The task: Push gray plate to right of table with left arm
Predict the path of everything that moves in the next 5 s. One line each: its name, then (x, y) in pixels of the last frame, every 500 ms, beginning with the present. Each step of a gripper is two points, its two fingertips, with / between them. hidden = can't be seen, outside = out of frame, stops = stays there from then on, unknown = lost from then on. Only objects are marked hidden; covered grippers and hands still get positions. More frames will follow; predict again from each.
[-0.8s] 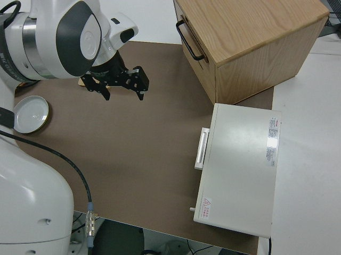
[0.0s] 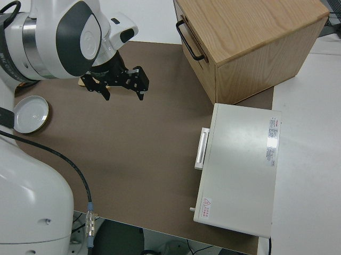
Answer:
gray plate: (30, 114) (30, 114) (30, 114) (30, 114) (30, 114) (30, 114) (30, 114) (30, 114) (32, 115) (37, 118) (47, 122)
left gripper: outside outside outside outside outside outside (18, 119)/(19, 118) (16, 120)/(18, 118) (17, 121)/(18, 119) (23, 121)/(24, 120) (31, 123)/(32, 122)

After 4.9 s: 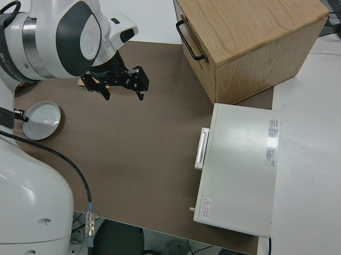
gray plate: (42, 121) (60, 125) (79, 130) (96, 134) (110, 136) (124, 138) (126, 138) stops
left gripper: (27, 122)/(28, 120) (44, 128)/(45, 126) (62, 133)/(63, 131) (79, 139)/(79, 136) (93, 141)/(93, 139) (106, 143)/(107, 141) (105, 139)/(106, 137) (101, 132)/(101, 130) (80, 124)/(81, 122) (67, 120)/(68, 117) outside

